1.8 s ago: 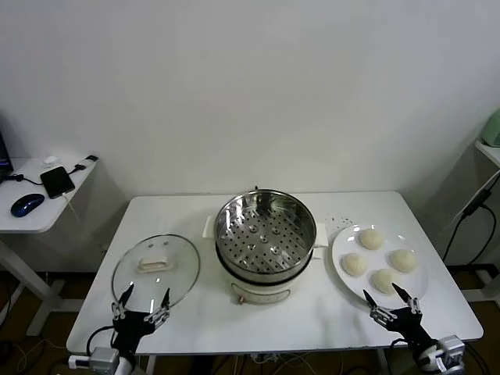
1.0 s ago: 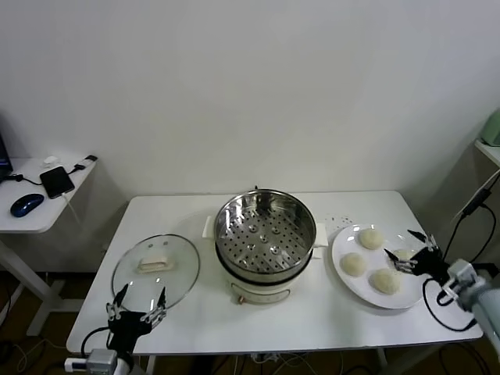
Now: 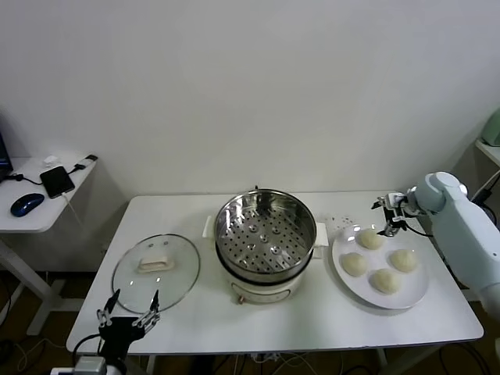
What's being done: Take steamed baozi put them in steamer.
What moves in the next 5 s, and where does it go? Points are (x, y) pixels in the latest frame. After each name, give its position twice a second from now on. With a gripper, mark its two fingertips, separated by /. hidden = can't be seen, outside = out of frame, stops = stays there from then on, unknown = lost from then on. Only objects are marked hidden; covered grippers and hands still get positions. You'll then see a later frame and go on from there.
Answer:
white baozi: (371, 238) (371, 238) (371, 238) (371, 238) (371, 235) (367, 220) (335, 192) (289, 179) (264, 195) (263, 206) (263, 215)
robot's right gripper: (372, 214)/(376, 239) (368, 225)/(374, 249) (370, 225)/(376, 249) (371, 230)/(376, 252) (372, 229)/(376, 246) (367, 211)/(370, 227) (322, 173)/(328, 189) (268, 174)/(282, 188) (256, 197)/(274, 204) (254, 207)/(272, 213) (251, 213)/(276, 221)

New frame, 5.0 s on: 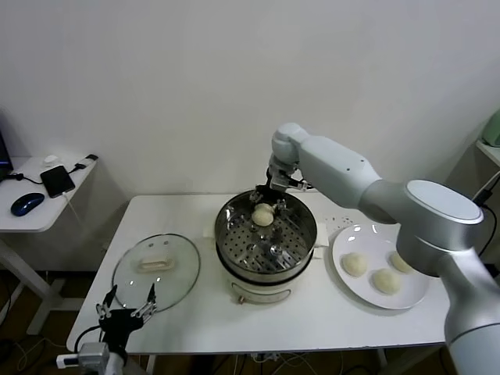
white baozi: (354, 264) (354, 264) (354, 264) (354, 264) (354, 264) (354, 264) (352, 256) (348, 235) (344, 215) (309, 198) (263, 212)
robot's left gripper: (116, 285)/(153, 284) (121, 283)/(157, 282) (122, 280)/(157, 280) (122, 284)/(158, 283) (124, 288)/(159, 288) (125, 290)/(160, 290) (125, 290)/(160, 289) (125, 289)/(160, 288) (126, 282)/(161, 282) (123, 278)/(159, 278) (124, 276)/(160, 275)
robot's right gripper: (251, 213)/(276, 221) (259, 200)/(286, 214) (315, 186)/(327, 213) (356, 216)/(364, 243) (357, 243)/(364, 269) (352, 251)/(358, 277) (352, 254)/(358, 278) (355, 251)/(358, 267) (351, 214)/(355, 229) (303, 185)/(306, 201) (255, 211)/(257, 227)

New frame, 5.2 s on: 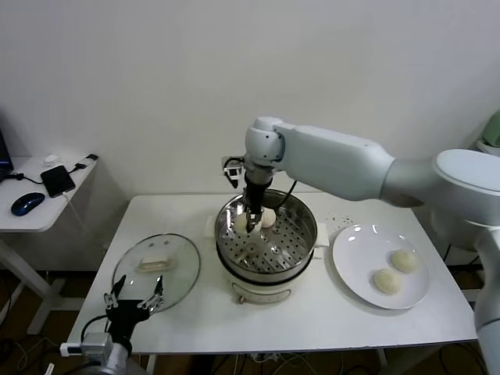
white baozi: (247, 224) (239, 236) stops
white baozi: (386, 280) (386, 280) (386, 280) (386, 280) (386, 280) (386, 280) (386, 280) (386, 280) (386, 277) (376, 251) (333, 209)
robot's left gripper: (125, 275)/(161, 275) (128, 275)/(163, 275) (128, 277)/(163, 276) (127, 277)/(162, 276) (126, 280)/(161, 279) (126, 283)/(162, 283) (125, 286)/(161, 286) (125, 286)/(161, 286) (127, 285)/(162, 285) (129, 280)/(164, 280) (124, 274)/(160, 274)
robot's right gripper: (246, 221)/(248, 236) (239, 229)/(240, 247) (243, 216)/(247, 242) (308, 191)/(316, 218) (363, 228)/(375, 256) (377, 257)/(389, 285) (381, 263)/(391, 290) (382, 268)/(392, 295) (385, 272)/(390, 290) (379, 248)/(384, 262) (325, 188)/(331, 202)

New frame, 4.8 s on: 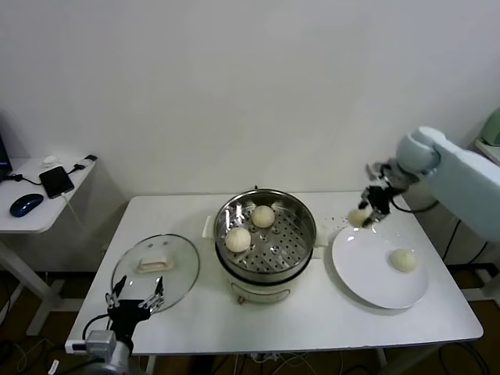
white baozi: (360, 218) (291, 195) (276, 222) (267, 246) (267, 259) stops
robot's left gripper: (126, 276)/(161, 276) (123, 273)/(159, 273) (121, 272)/(158, 272) (122, 272)/(159, 272) (124, 271)/(161, 272) (125, 272)/(162, 272) (132, 270)/(168, 270) (136, 278)/(170, 277) (137, 281)/(172, 280) stops
robot's right gripper: (352, 207)/(357, 221) (283, 194)/(296, 207) (259, 222)/(277, 226) (260, 248)/(278, 248) (257, 261)/(278, 260) (260, 241)/(292, 249) (335, 199)/(355, 224) (382, 220)/(394, 246) (399, 239)/(411, 265) (401, 245)/(412, 270) (399, 250)/(409, 274)

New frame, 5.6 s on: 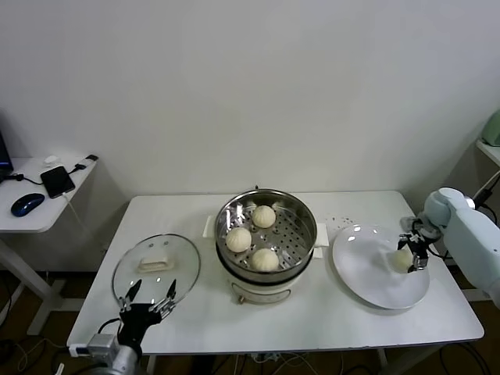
white baozi: (404, 260) (405, 251) (373, 215) (340, 205) (313, 216) (286, 227) (286, 231) stops
robot's left gripper: (141, 280)/(174, 280) (141, 278)/(174, 278) (143, 271)/(177, 272) (138, 264)/(173, 266) (136, 263)/(171, 264) (136, 263)/(171, 264) (137, 264)/(172, 264) (130, 260)/(165, 256) (128, 258)/(163, 254) (115, 249)/(151, 252) (133, 240)/(153, 258)
robot's right gripper: (401, 251)/(410, 274) (404, 247)/(410, 263) (378, 205)/(383, 221) (317, 195)/(322, 211) (292, 210)/(296, 226) (286, 220)/(290, 236) (287, 212)/(293, 238) (284, 183)/(281, 211) (321, 158)/(299, 177) (371, 207)/(344, 211) (384, 235)/(357, 236)

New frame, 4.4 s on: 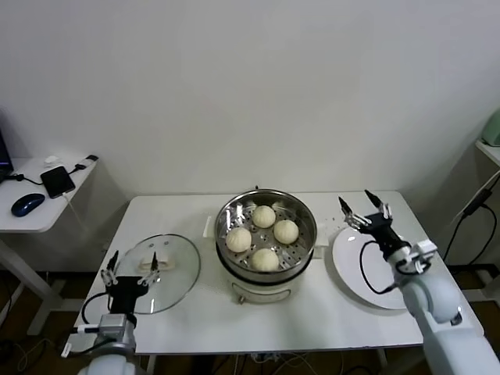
glass lid with cream handle: (155, 273) (155, 273) (155, 273) (155, 273) (156, 272) (157, 270) (158, 268) (149, 263) (136, 258) (137, 251) (193, 234)
robot's left gripper: (118, 252)/(154, 252) (128, 239)/(152, 255) (143, 246)/(154, 265) (144, 245)/(152, 265) (143, 239)/(151, 258) (142, 234)/(150, 252) (149, 240)/(153, 248) (150, 245)/(150, 247) (133, 239)/(135, 241) (113, 222)/(115, 224) (175, 203)/(176, 205)
robot's right gripper: (366, 196)/(339, 202) (383, 232)/(356, 234) (388, 241)/(361, 241) (389, 246)/(362, 245) (389, 250)/(362, 249) (389, 252)/(362, 251) (389, 253)/(361, 252) (388, 253)/(361, 252) (388, 253)/(361, 252) (390, 253)/(363, 252) (397, 258)/(368, 256)

